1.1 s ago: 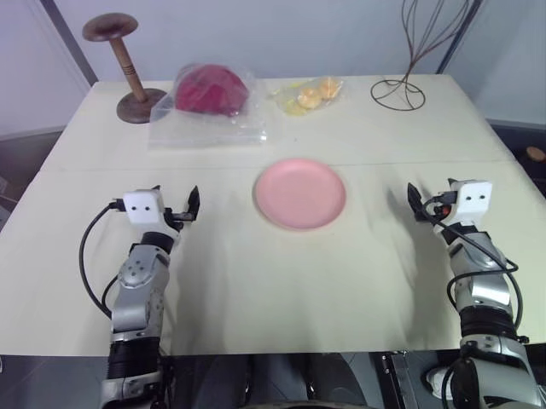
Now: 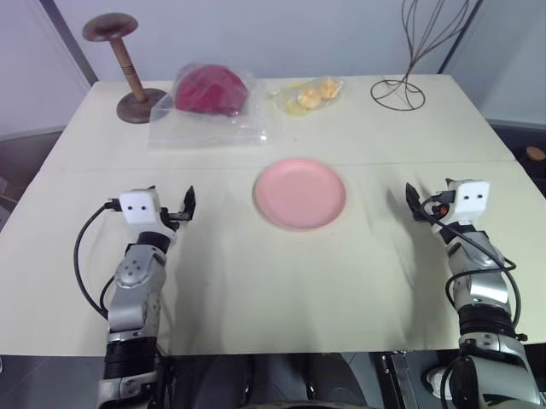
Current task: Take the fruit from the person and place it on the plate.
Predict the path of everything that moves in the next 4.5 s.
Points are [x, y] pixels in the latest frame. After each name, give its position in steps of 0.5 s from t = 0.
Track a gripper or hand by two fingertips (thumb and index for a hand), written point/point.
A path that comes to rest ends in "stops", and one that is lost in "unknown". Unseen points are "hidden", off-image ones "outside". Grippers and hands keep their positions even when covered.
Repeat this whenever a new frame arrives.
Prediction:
yellow bell pepper: hidden hidden [416, 81] [409, 99] [414, 102] [425, 100] [416, 106] [373, 134] [330, 178] [312, 196]
left gripper: [192, 186]/[154, 185] [192, 186]/[154, 185] [200, 181]/[163, 175] [236, 165]/[204, 136] [250, 176]/[228, 139] [250, 181]/[227, 146] [245, 188]/[220, 154] [238, 203]/[214, 171] [233, 221]/[209, 190] [232, 219]/[206, 189]
right gripper: [406, 182]/[446, 178] [406, 182]/[446, 178] [406, 183]/[446, 178] [407, 174]/[447, 169] [415, 127]/[453, 120] [406, 99]/[443, 96] [383, 111]/[420, 108] [343, 137]/[377, 129] [301, 170]/[329, 156] [287, 180]/[313, 164]
person's hand: outside outside [429, 63]/[383, 79] [418, 82]/[374, 100] [424, 83]/[377, 102] [436, 80]/[383, 103] [450, 96]/[407, 109] [456, 119]/[439, 114] outside outside

